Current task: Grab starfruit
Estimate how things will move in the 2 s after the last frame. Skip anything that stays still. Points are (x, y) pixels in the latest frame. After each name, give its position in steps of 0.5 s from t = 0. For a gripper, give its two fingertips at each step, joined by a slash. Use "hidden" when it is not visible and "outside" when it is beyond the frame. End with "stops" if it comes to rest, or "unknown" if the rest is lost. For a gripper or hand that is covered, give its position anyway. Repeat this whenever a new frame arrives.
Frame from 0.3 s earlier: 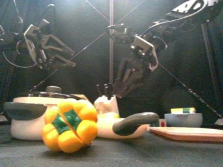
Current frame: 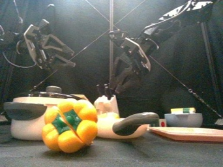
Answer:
right gripper: (111, 89)/(117, 93) (106, 101)/(115, 103) (104, 108)/(111, 109) (102, 114)/(107, 114) (100, 118)/(105, 117)

